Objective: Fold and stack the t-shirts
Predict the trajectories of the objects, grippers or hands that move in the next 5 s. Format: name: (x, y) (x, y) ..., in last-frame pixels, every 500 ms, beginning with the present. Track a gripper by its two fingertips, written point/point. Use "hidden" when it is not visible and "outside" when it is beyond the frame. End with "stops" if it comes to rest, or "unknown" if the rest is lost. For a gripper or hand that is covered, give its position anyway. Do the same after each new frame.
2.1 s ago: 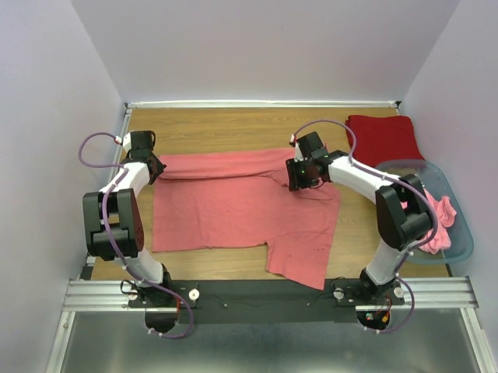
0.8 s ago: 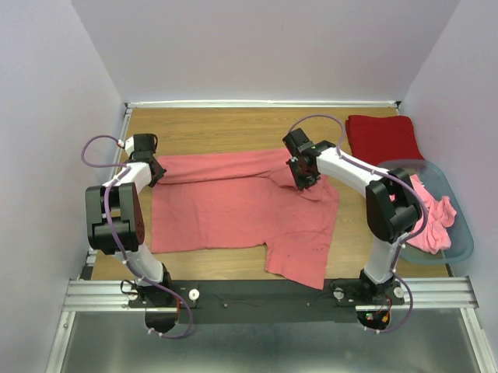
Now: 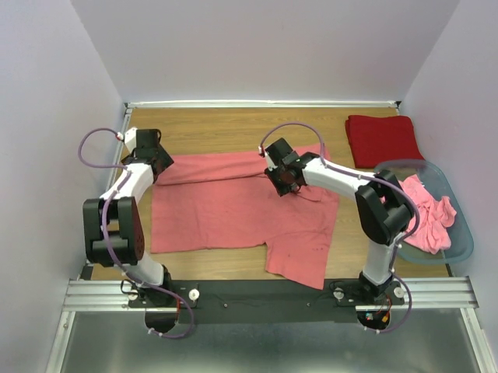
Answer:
robot's left gripper: (146, 176)/(164, 163) (167, 177)/(184, 169) stops
robot's right gripper: (279, 193)/(282, 191) (282, 189)/(287, 185) (283, 182)/(289, 178) (288, 179)/(288, 179) (284, 190)/(284, 190) (273, 196)/(278, 193) (317, 179)/(324, 180) (316, 200)/(322, 202) (318, 199)/(324, 202) (318, 200)/(323, 203) (320, 203)/(320, 203)

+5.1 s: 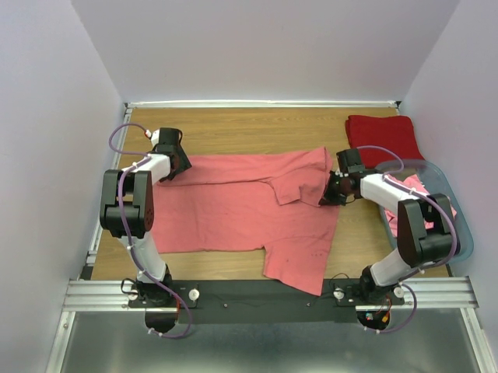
salmon pink t-shirt: (250, 211) (250, 211) (250, 211) (250, 211) (250, 211) (248, 211) (248, 210) (247, 209) (245, 209) (245, 207) (248, 194)
robot's left gripper: (166, 176)/(183, 168) (166, 176)/(182, 168) (165, 176)/(182, 168) (164, 163)/(180, 155) (165, 165)/(180, 156) (163, 164)/(177, 156) (163, 164)/(177, 156) (161, 164)/(171, 156) (158, 164)/(174, 152) (167, 178)/(179, 170) (171, 158)/(182, 151)
robot's right gripper: (321, 202)/(321, 202) (326, 206)/(326, 206) (330, 205)/(330, 205) (336, 154)/(342, 157) (324, 142)/(328, 146) (321, 145)/(324, 148) (319, 150)/(319, 150) (324, 152)/(324, 152) (318, 140)/(323, 144) (302, 159)/(305, 161) (307, 145)/(314, 150)

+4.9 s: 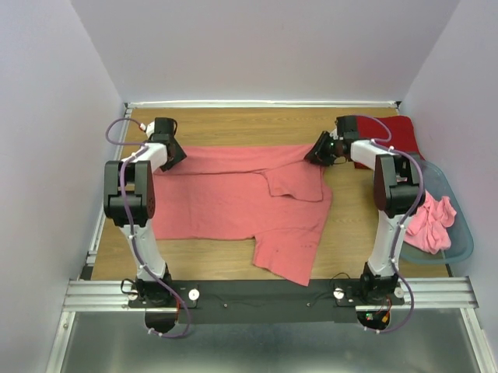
salmon pink t-shirt: (246, 201) (255, 172) (256, 170) (256, 170) (256, 170) (256, 170) (256, 170) (256, 170) (256, 170) (256, 170) (257, 174)
robot's left gripper: (169, 166)/(180, 159) (175, 149)/(183, 144) (146, 149)/(167, 135) (153, 203)/(168, 191) (159, 216)/(169, 208) (160, 212)/(171, 203) (168, 213)/(176, 206) (172, 209)/(172, 209) (172, 210)/(172, 210) (171, 210)/(171, 210) (168, 212)/(168, 212)
robot's right gripper: (306, 157)/(312, 161) (312, 124)/(321, 131) (325, 133)/(342, 139) (325, 188)/(344, 193) (325, 188)/(344, 192) (325, 188)/(344, 192) (325, 188)/(344, 192) (324, 191)/(341, 195) (329, 193)/(338, 195) (330, 189)/(336, 192) (335, 195)/(335, 195)

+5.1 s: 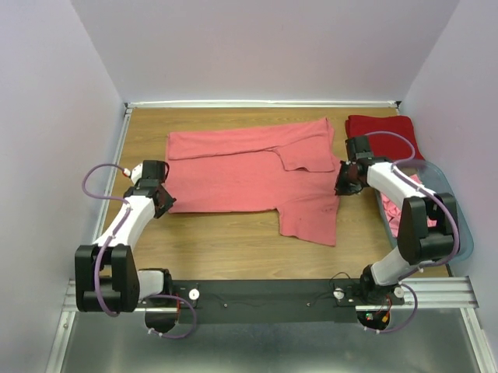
salmon pink t-shirt: (258, 176) (258, 162) (256, 158) (256, 158) (256, 159) (256, 159) (256, 159) (256, 159) (256, 159) (256, 157) (254, 154)
robot's left gripper: (166, 207)/(166, 207) (159, 185)/(159, 185) (160, 173)/(160, 173) (161, 168)/(161, 168) (158, 174)/(166, 169) (155, 171)/(175, 158) (186, 191)/(206, 184) (238, 182)/(258, 181) (270, 191)/(281, 191) (275, 194)/(276, 194) (278, 162)/(278, 162)
robot's right gripper: (338, 193)/(338, 193) (334, 167)/(334, 167) (329, 158)/(329, 158) (331, 159)/(331, 159) (330, 162)/(335, 164) (325, 166)/(338, 169) (322, 201)/(331, 203) (322, 203)/(324, 204) (323, 203)/(323, 203) (323, 203)/(323, 203) (319, 158)/(319, 158)

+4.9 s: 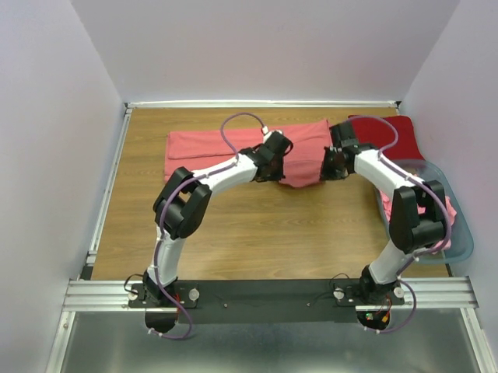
robot's left gripper: (278, 177)/(278, 177) (273, 143)/(273, 143) (271, 144)/(271, 144) (267, 142)/(267, 142) (264, 142)/(265, 141) (247, 139)/(264, 132) (211, 148)/(229, 140) (189, 175)/(206, 165) (188, 175)/(204, 165) (184, 178)/(199, 167) (182, 168)/(183, 167)
robot's right gripper: (321, 178)/(321, 178) (313, 134)/(313, 134) (308, 126)/(308, 126) (308, 131)/(308, 131) (305, 134)/(306, 134) (293, 123)/(304, 126) (273, 142)/(281, 142) (243, 167)/(249, 167) (240, 164)/(247, 164) (241, 140)/(251, 141) (280, 142)/(290, 144)

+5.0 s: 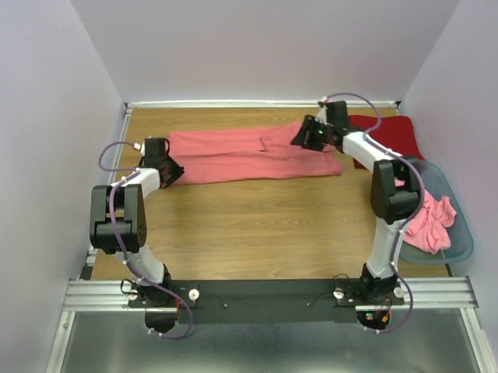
salmon pink t-shirt: (253, 153) (253, 156) (254, 158) (254, 158) (253, 157) (253, 162) (270, 177) (270, 179) (270, 180) (275, 184) (278, 190)
robot's left gripper: (181, 173)/(182, 172) (171, 183)/(172, 183) (162, 189)/(171, 179) (181, 140)/(193, 134) (185, 158)/(195, 153) (198, 189)/(207, 185) (247, 235)/(260, 229) (220, 209)/(226, 206) (219, 233)/(224, 232) (233, 250)/(238, 249) (234, 256)/(251, 252)
robot's right gripper: (291, 144)/(301, 148) (327, 168)/(332, 172) (327, 167)/(333, 172) (311, 165)/(319, 167) (311, 168)/(318, 171) (309, 134)/(317, 137) (298, 125)/(307, 128) (283, 160)/(290, 160) (279, 247)/(280, 247) (299, 263)/(300, 263) (305, 256)/(314, 257)

